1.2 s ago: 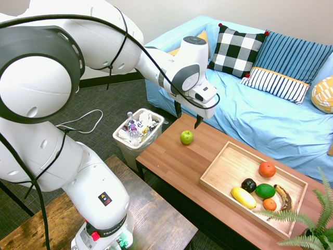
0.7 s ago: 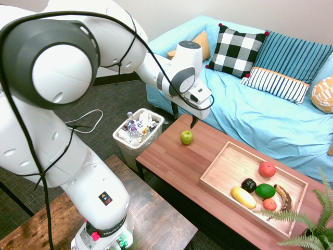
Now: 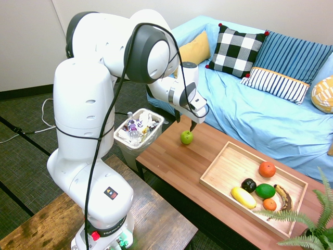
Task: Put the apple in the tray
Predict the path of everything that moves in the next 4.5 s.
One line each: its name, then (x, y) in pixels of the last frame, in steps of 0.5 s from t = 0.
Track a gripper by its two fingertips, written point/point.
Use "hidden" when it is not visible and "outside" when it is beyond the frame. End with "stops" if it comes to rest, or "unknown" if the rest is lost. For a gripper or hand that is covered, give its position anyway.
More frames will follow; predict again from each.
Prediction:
green apple: (187, 137) (187, 137) (187, 137) (187, 137) (198, 132) (222, 142) (233, 158) (235, 166) stops
gripper: (191, 130)/(180, 121) (192, 136)/(182, 128) (191, 141)/(182, 134) (191, 142)/(181, 135) (198, 137)/(190, 130) (230, 147)/(223, 137) (237, 169)/(230, 158) (238, 173)/(232, 163) (238, 173)/(230, 161) (238, 171)/(229, 158)

